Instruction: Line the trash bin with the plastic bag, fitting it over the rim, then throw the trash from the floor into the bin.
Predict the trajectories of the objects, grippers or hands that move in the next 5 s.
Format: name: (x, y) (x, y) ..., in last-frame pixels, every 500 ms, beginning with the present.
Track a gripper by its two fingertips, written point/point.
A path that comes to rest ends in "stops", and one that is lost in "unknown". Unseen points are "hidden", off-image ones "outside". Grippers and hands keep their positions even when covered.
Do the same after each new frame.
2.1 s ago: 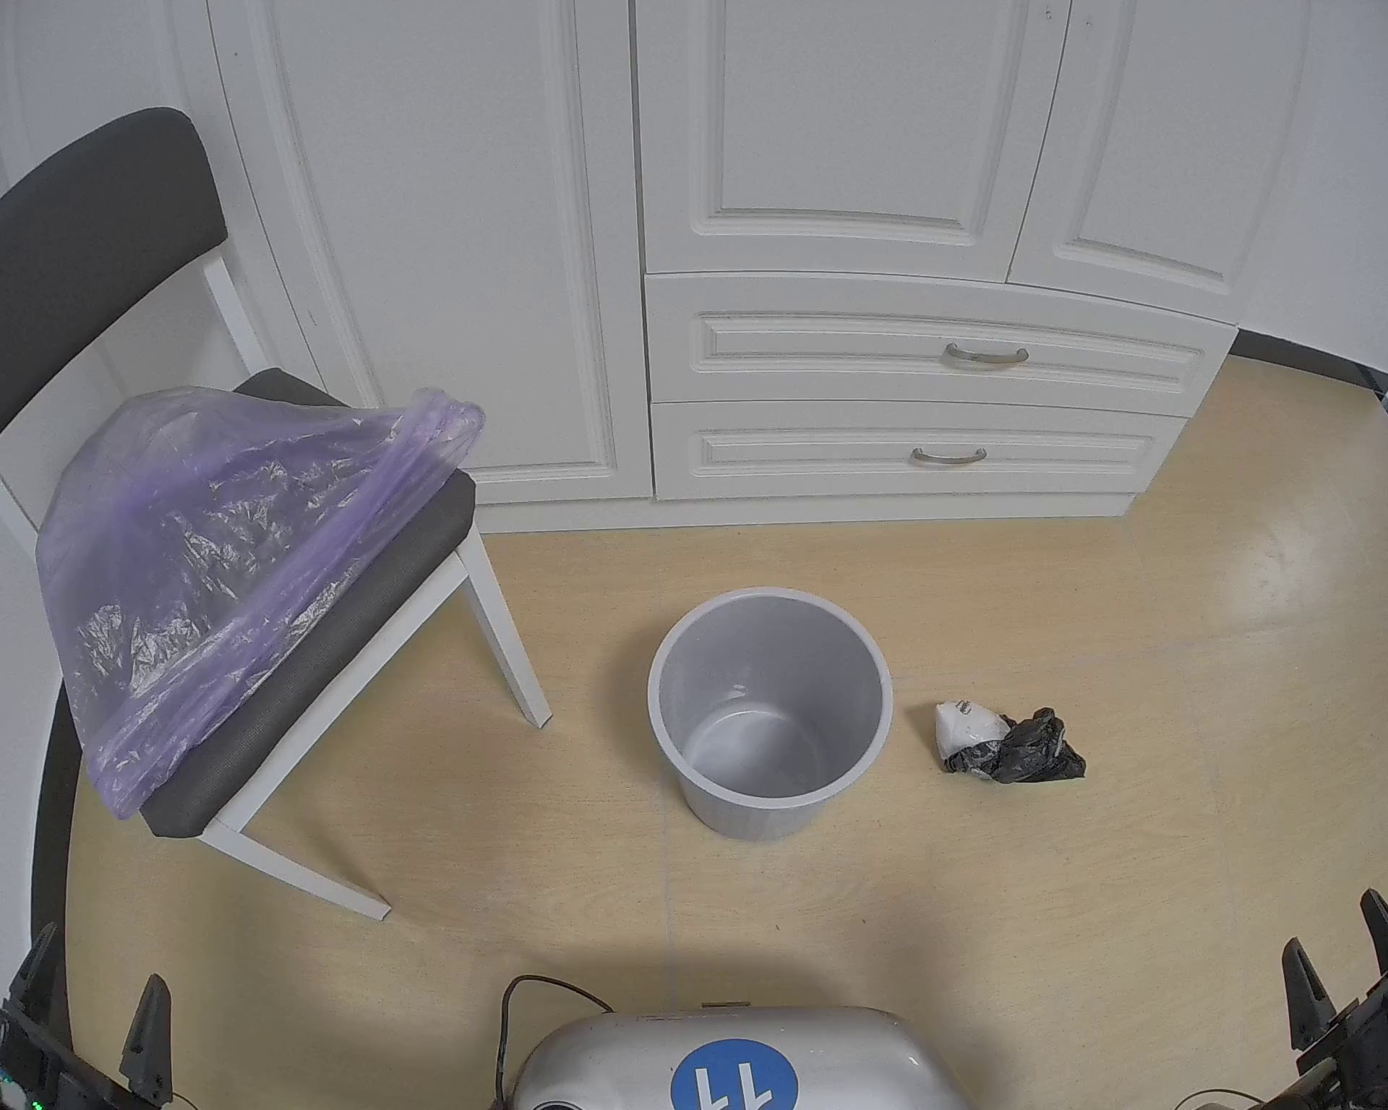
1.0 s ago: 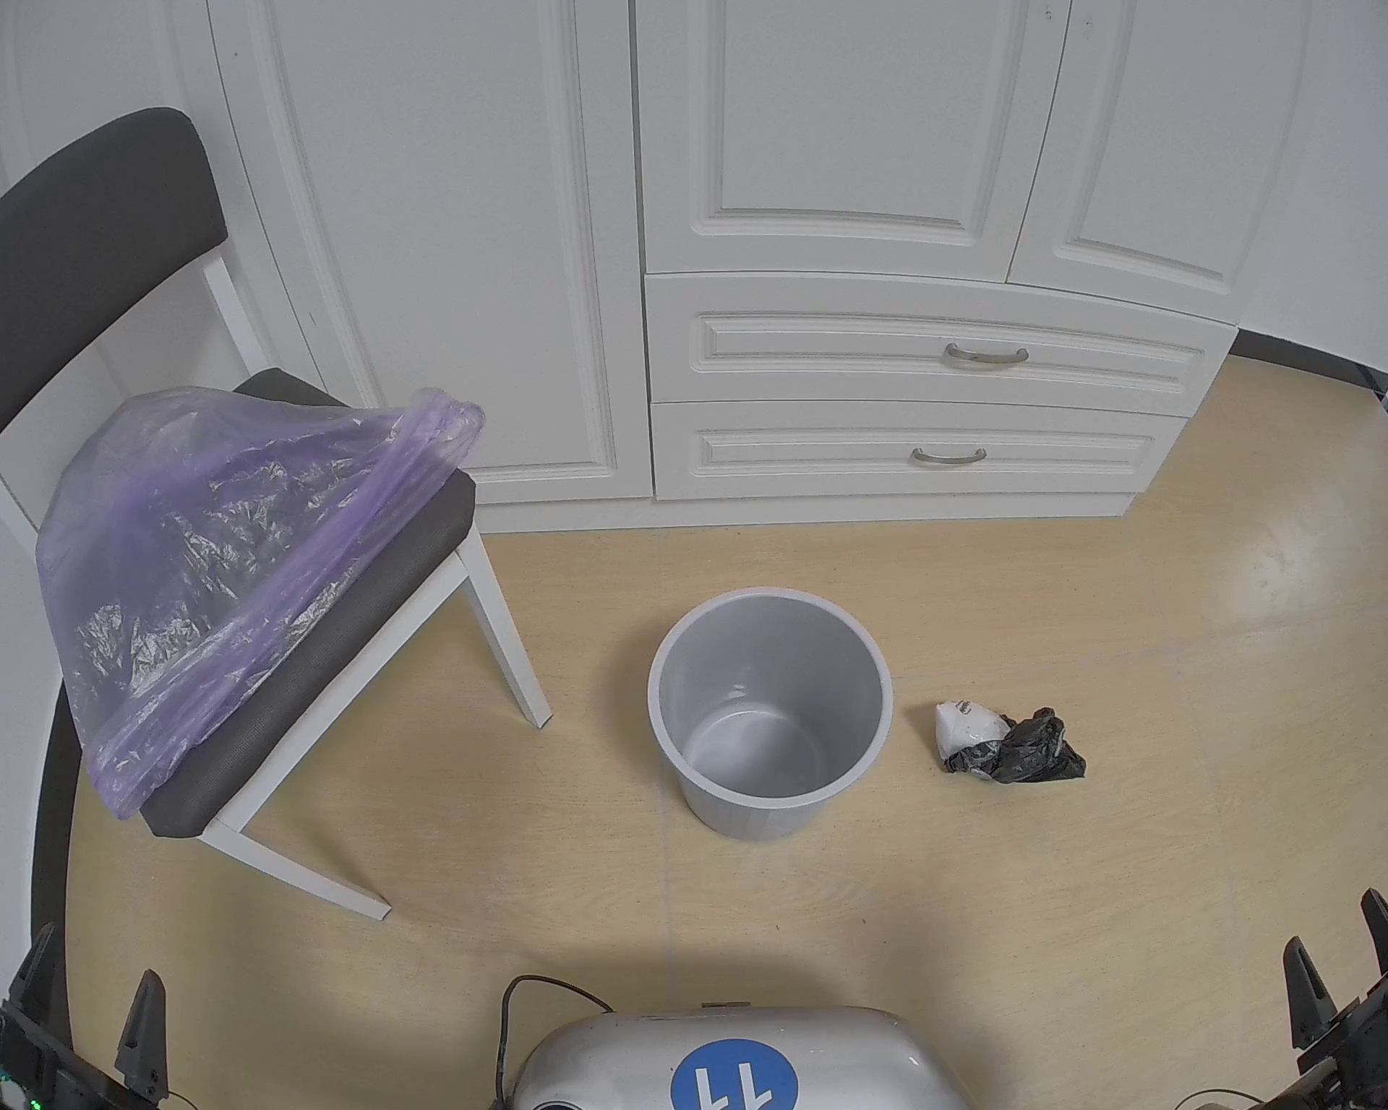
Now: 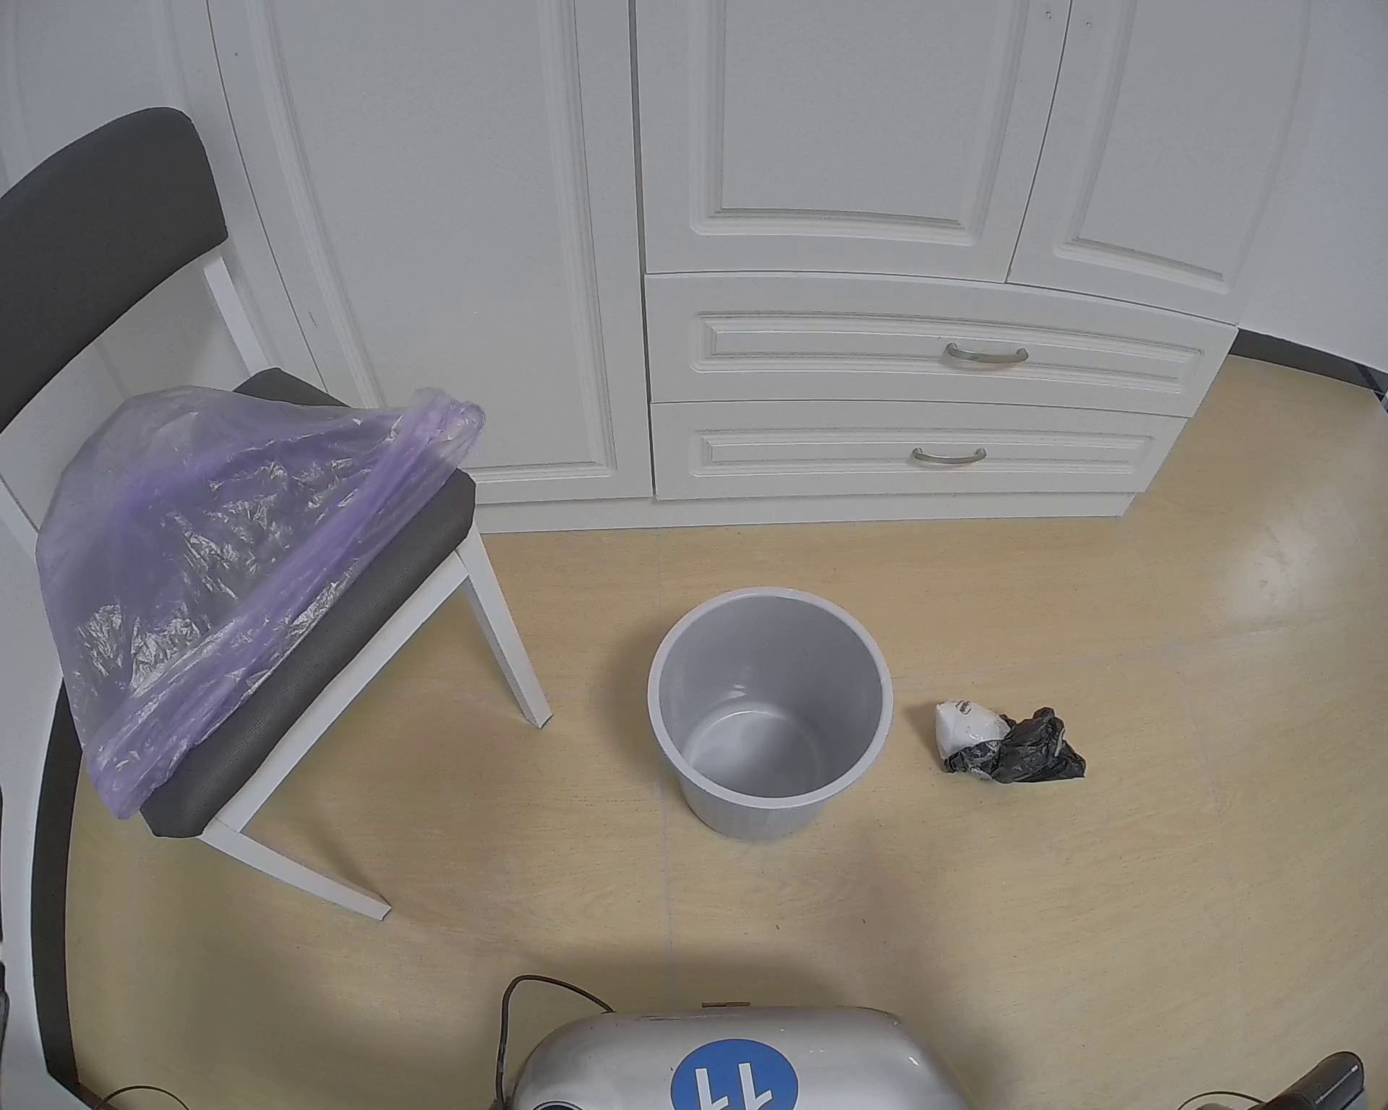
purple plastic bag: (221, 559) (221, 559) (221, 559) (221, 559) (221, 559) (219, 551) (217, 541) (215, 532) stops
robot's left gripper: outside outside/(62, 670) (23, 759)/(121, 794) (45, 788)/(144, 832) (55, 779)/(150, 818) (27, 775)/(116, 799) outside/(66, 751) (2, 730)/(75, 723) outside/(51, 677) (25, 734)/(94, 721) (8, 709)/(74, 692)
robot's right gripper: outside (1372, 706)/outside (1308, 697)/(1374, 687) (1295, 709)/(1362, 698) (1294, 711)/(1361, 700) (1295, 710)/(1363, 698) (1290, 717)/(1357, 703) stops

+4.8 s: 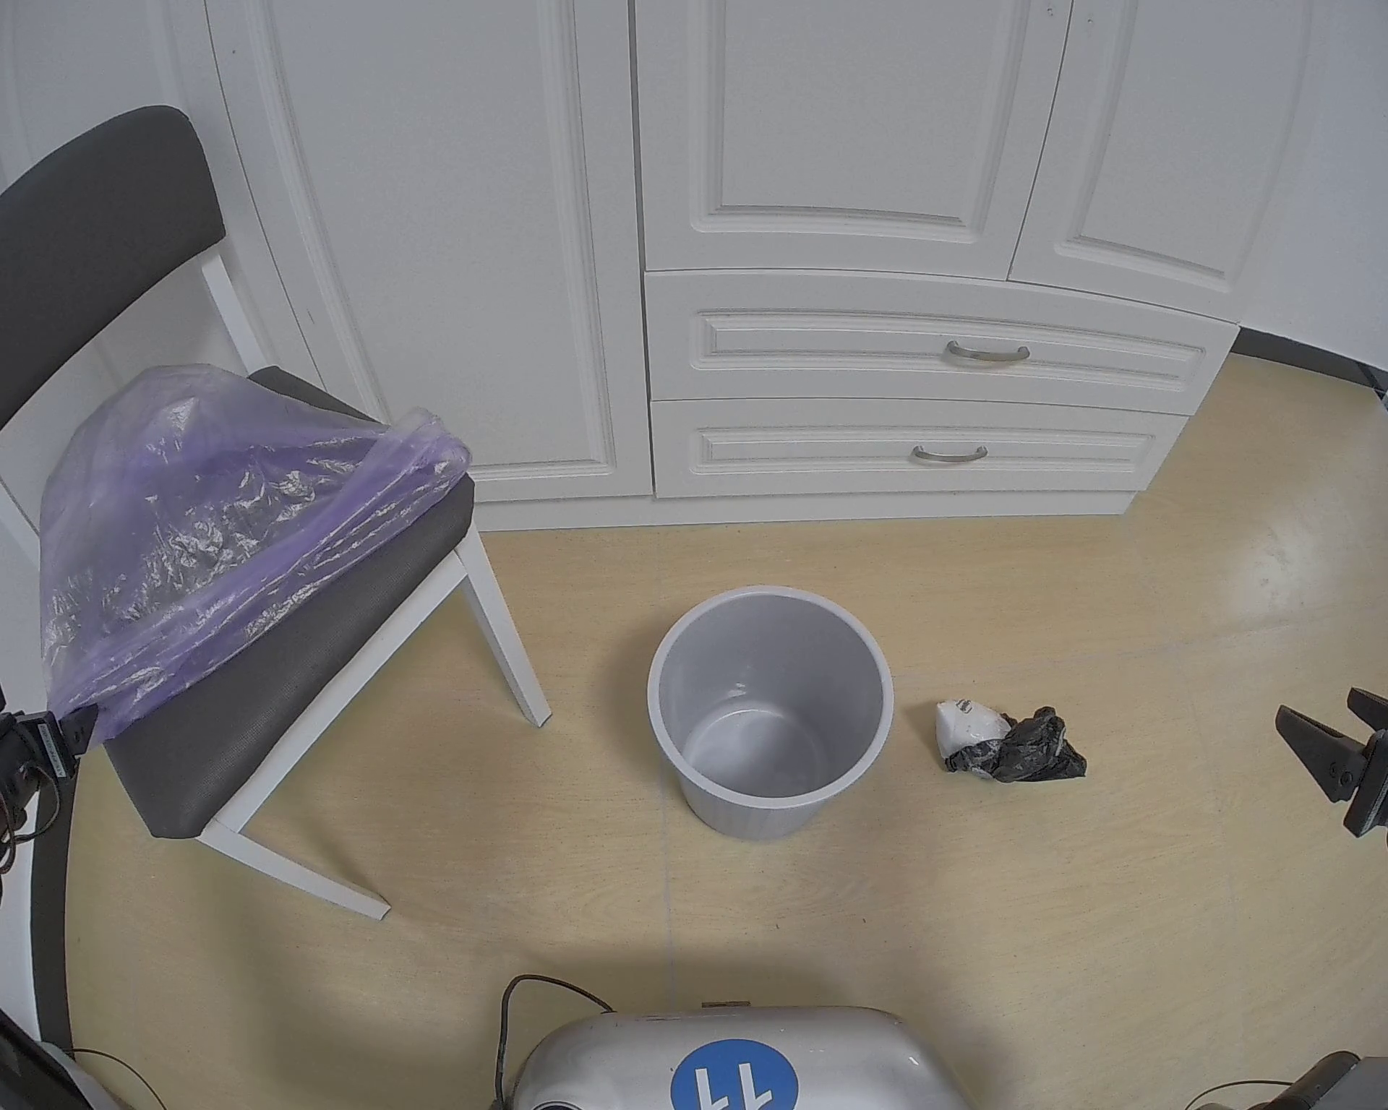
purple plastic bag: (215, 529) (213, 516) (205, 525) (211, 518) (230, 512) (245, 503) (261, 513) (310, 506) (393, 558) (448, 624) (460, 659)
robot's left gripper: (22, 721)/(91, 707) outside/(64, 665) (28, 672)/(32, 672) (37, 600)/(41, 599) (67, 543)/(70, 541) (82, 440)/(86, 438) (92, 484)/(95, 481) (165, 413)/(168, 410) (229, 422)/(232, 419) (242, 452)/(245, 452) (231, 440)/(234, 440)
robot's right gripper: (1283, 714)/(1351, 697) (1280, 717)/(1347, 697) (1283, 715)/(1349, 694) (1333, 694)/outside (1353, 699)/outside (1365, 698)/outside (1371, 674)/outside (1298, 576)/(1321, 575) (1122, 667)/(1194, 615) (1045, 700)/(1133, 641) (991, 708)/(1100, 705)

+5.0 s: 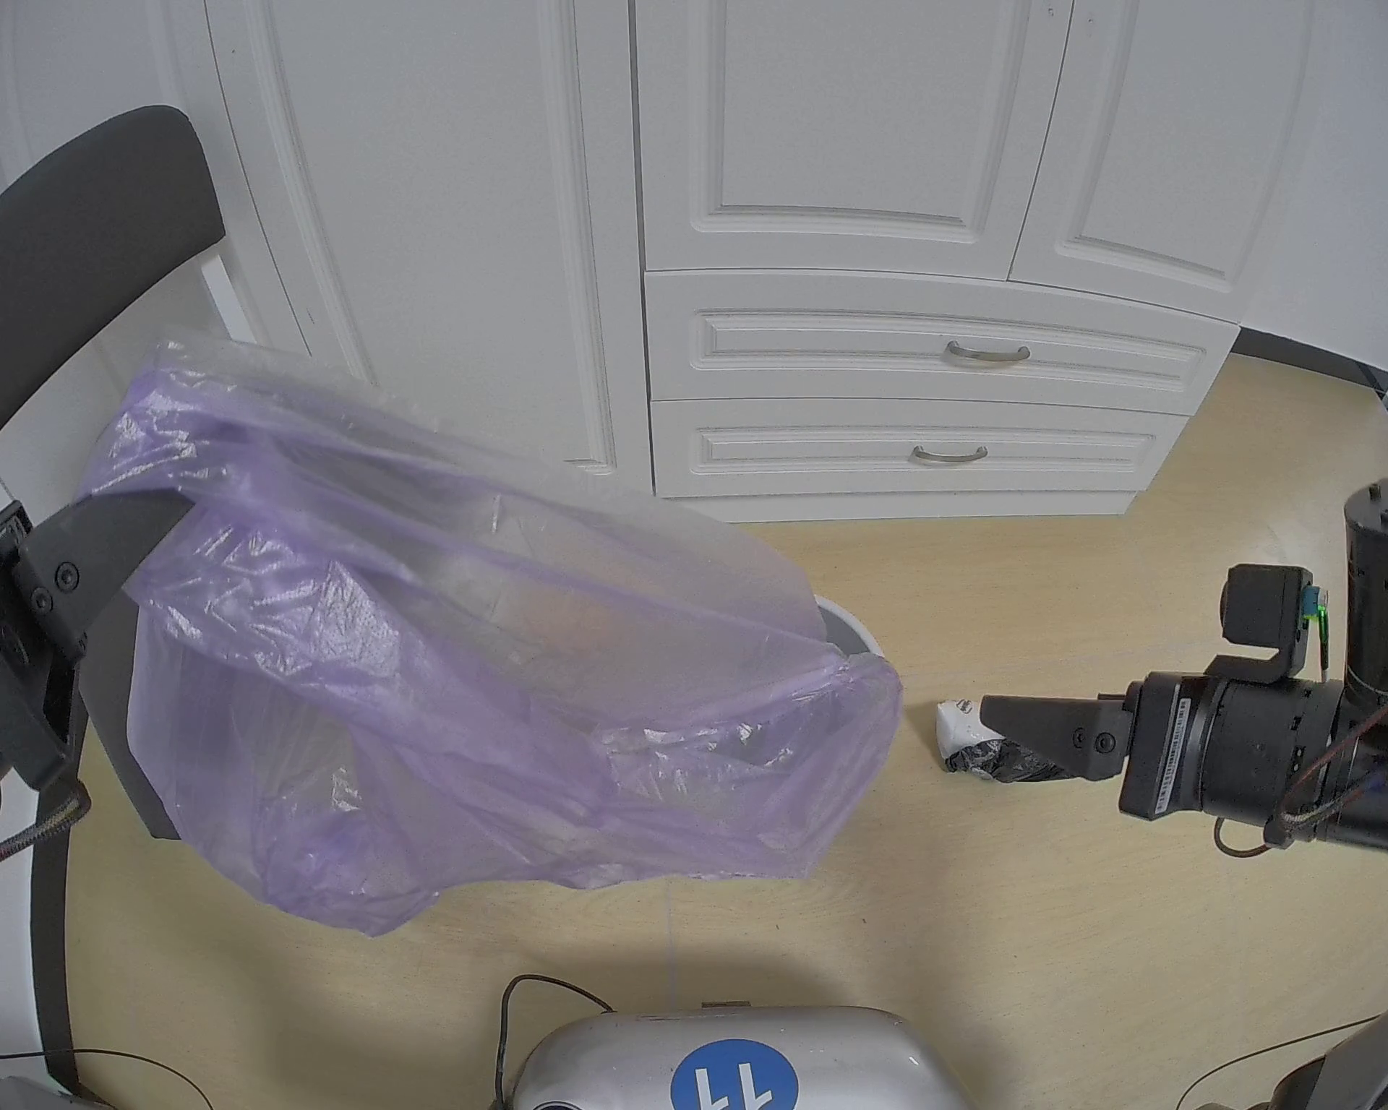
purple plastic bag: (460, 659) (412, 616) (386, 559) (399, 585) (404, 597) (408, 601) (429, 590) (441, 624) (445, 660) (445, 682) (441, 682)
robot's left gripper: (231, 440)/(234, 440) (197, 387)/(198, 387) (153, 330)/(152, 328) (180, 431)/(177, 434) (167, 405)/(164, 407) (59, 198)/(49, 192) (25, 195)/(12, 190) outside outside stops
robot's right gripper: (991, 708)/(1100, 705) (988, 665)/(1094, 685) (951, 727)/(1061, 720) (924, 703)/(1034, 708) (893, 773)/(1005, 759) (836, 771)/(941, 769) (794, 766)/(876, 754) (825, 765)/(909, 723) (866, 732)/(945, 694) (858, 759)/(937, 715) (836, 803)/(918, 752)

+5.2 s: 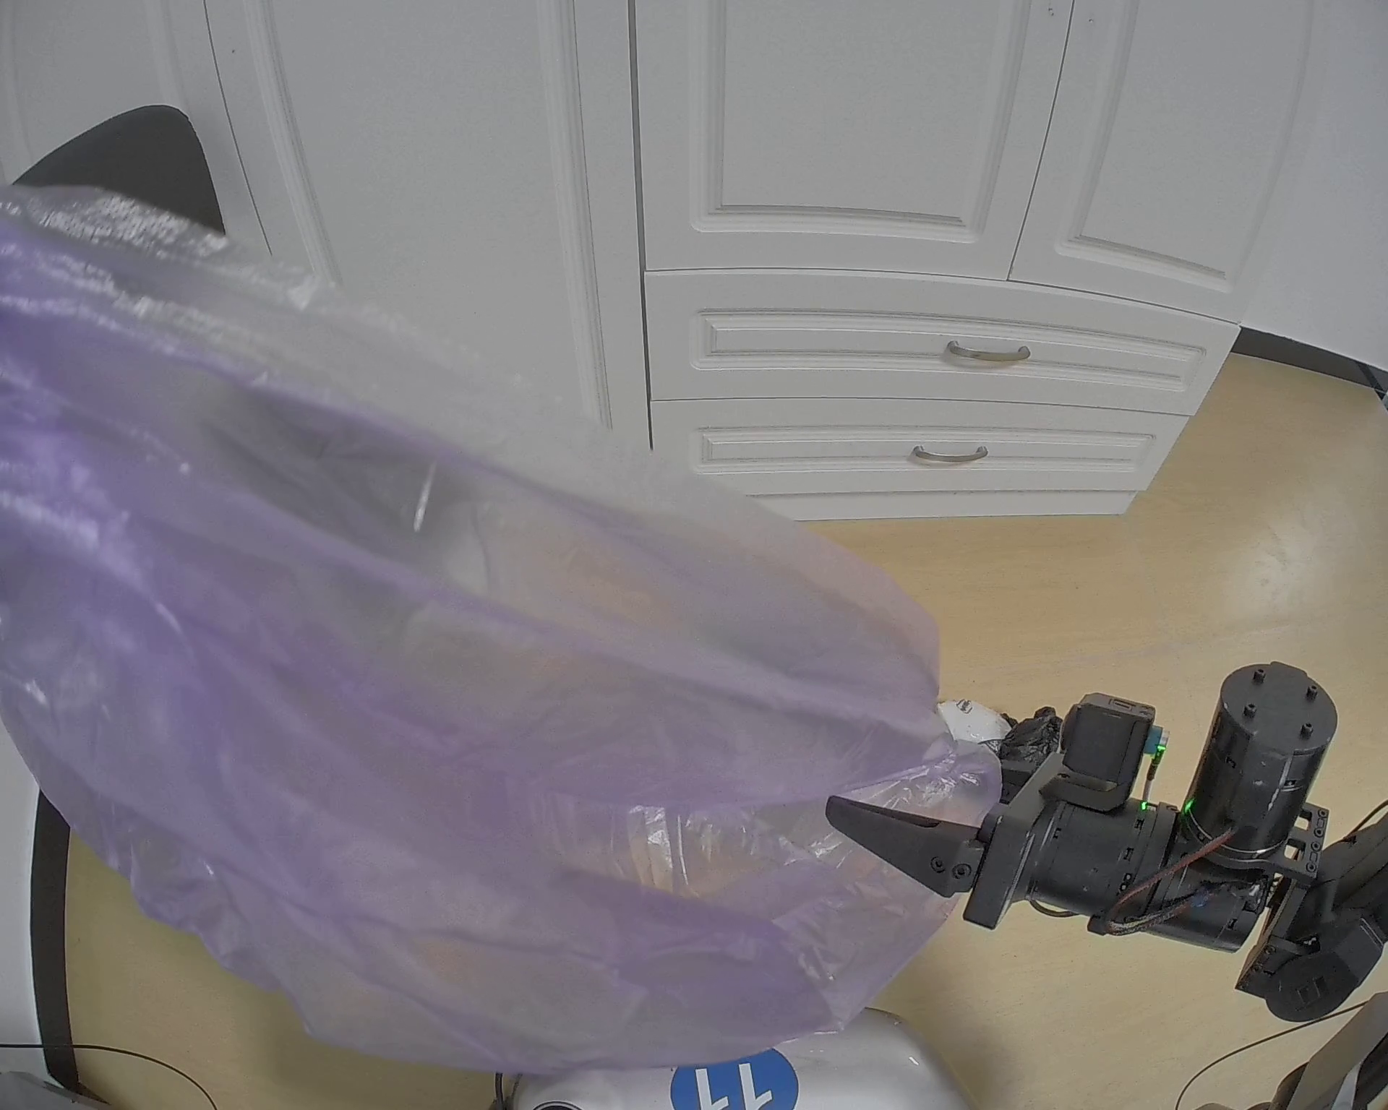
purple plastic bag: (438, 681) (460, 676) (603, 673) (747, 670) (846, 663) (863, 668) (826, 741) (818, 800) (822, 786) (849, 712) (879, 645)
robot's left gripper: outside (11, 339)/outside (217, 520)/(204, 527) (429, 580)/(428, 586) (572, 605)/(577, 606) (552, 623)/(560, 624) (572, 619)/(580, 620) (652, 642)/(660, 643) (701, 694)/(709, 696) (707, 618)/(714, 618) (778, 594)/(784, 592)
robot's right gripper: (835, 808)/(908, 763) (880, 731)/(884, 728) (970, 626)/(974, 624) (1046, 571)/(1051, 571) (1129, 425)/(1133, 429) (1106, 474)/(1111, 477) (1031, 656)/(1037, 654) (991, 736)/(998, 733) (946, 698)/(953, 695) (946, 577)/(952, 577) (906, 497)/(911, 501)

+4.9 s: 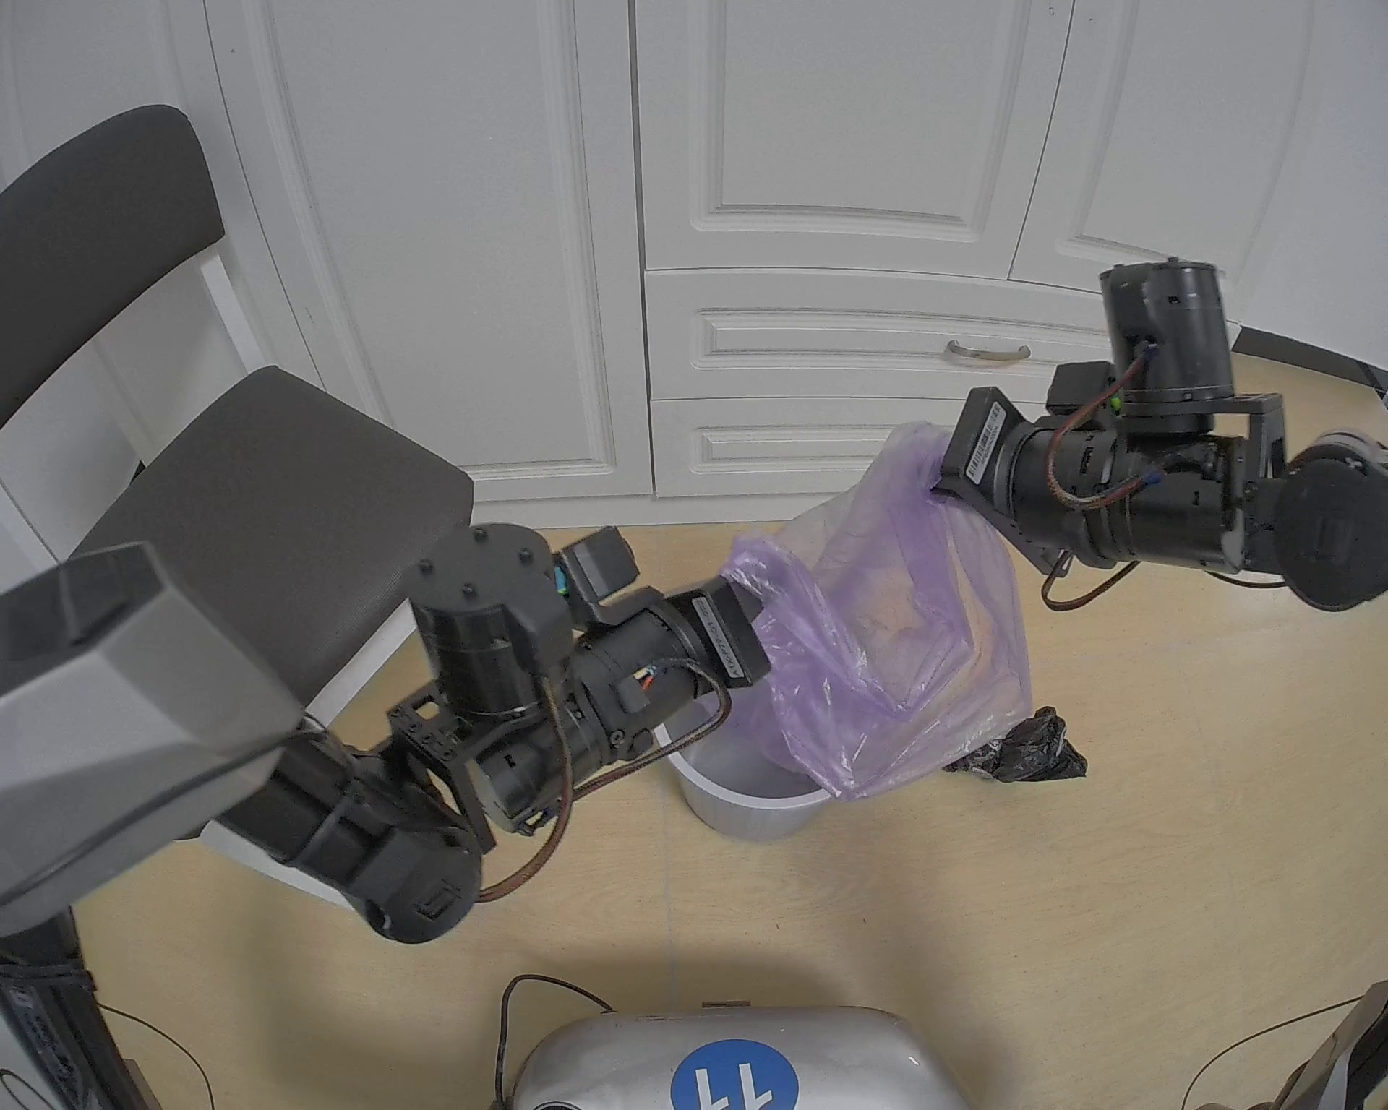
purple plastic bag: (887, 633) (846, 694) (835, 705) (815, 724) (795, 741) (777, 759) (768, 761) (758, 762) (753, 763) (750, 752) (753, 735)
robot's left gripper: (773, 573)/(778, 572) (751, 643)/(756, 642) (746, 648)/(752, 647) (728, 676)/(734, 675) (714, 719)/(720, 719) (676, 779)/(687, 782) (647, 832)/(728, 863) (682, 840)/(768, 859) (697, 818)/(785, 836) (724, 790)/(819, 786) (753, 779)/(852, 768)
robot's right gripper: (911, 480)/(915, 485) (875, 564)/(880, 567) (861, 588)/(866, 591) (850, 597)/(855, 600) (801, 644)/(806, 647) (735, 652)/(740, 655) (714, 684)/(719, 687) (694, 683)/(699, 687) (676, 693)/(681, 697) (661, 689)/(666, 693) (661, 657)/(665, 661)

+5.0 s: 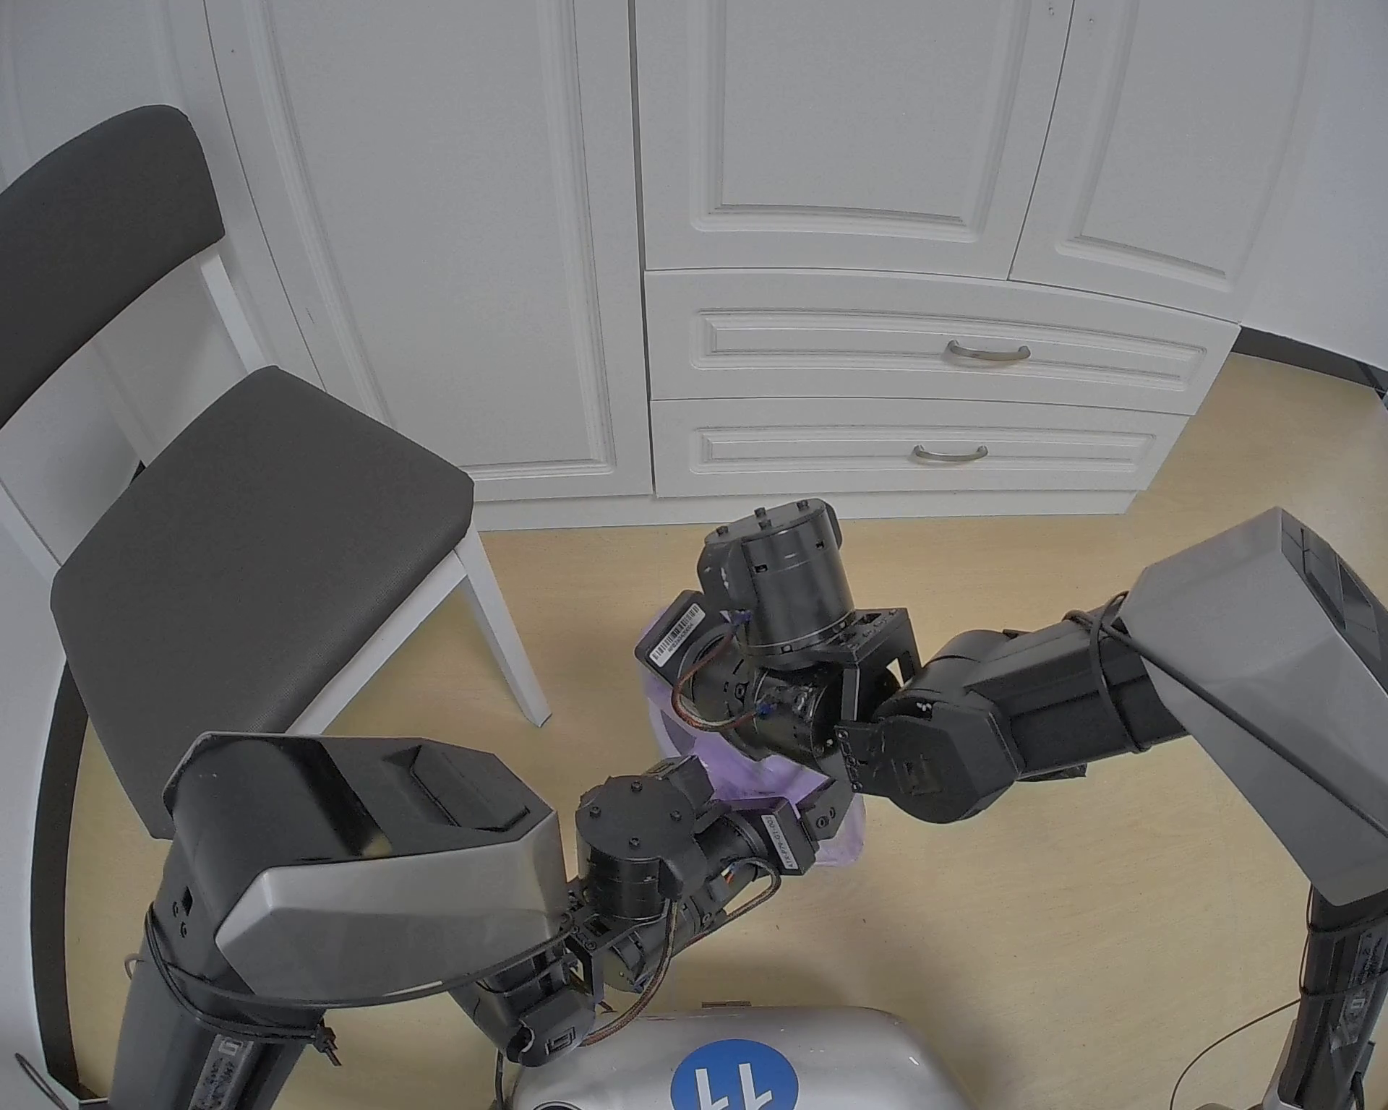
purple plastic bag: (753, 735) (755, 730) (758, 725) (755, 713) (744, 679) (732, 658) (720, 659) (726, 661) (733, 668) (745, 679) (757, 689)
robot's left gripper: (753, 779)/(852, 768) (802, 773)/(827, 770) (796, 771)/(801, 771) (777, 764)/(782, 763) (760, 688)/(766, 687) (735, 632)/(740, 630) (720, 623)/(726, 621) (735, 633)/(741, 631) (742, 634)/(747, 632) (767, 650)/(773, 648) (780, 696)/(786, 694)
robot's right gripper: (661, 657)/(665, 661) (668, 645)/(673, 649) (669, 591)/(745, 650) (742, 600)/(861, 618) (862, 554)/(983, 558) (819, 605)/(931, 604) (808, 624)/(921, 620) (792, 626)/(904, 621) (788, 636)/(902, 659) (773, 568)/(884, 621) (785, 575)/(895, 624)

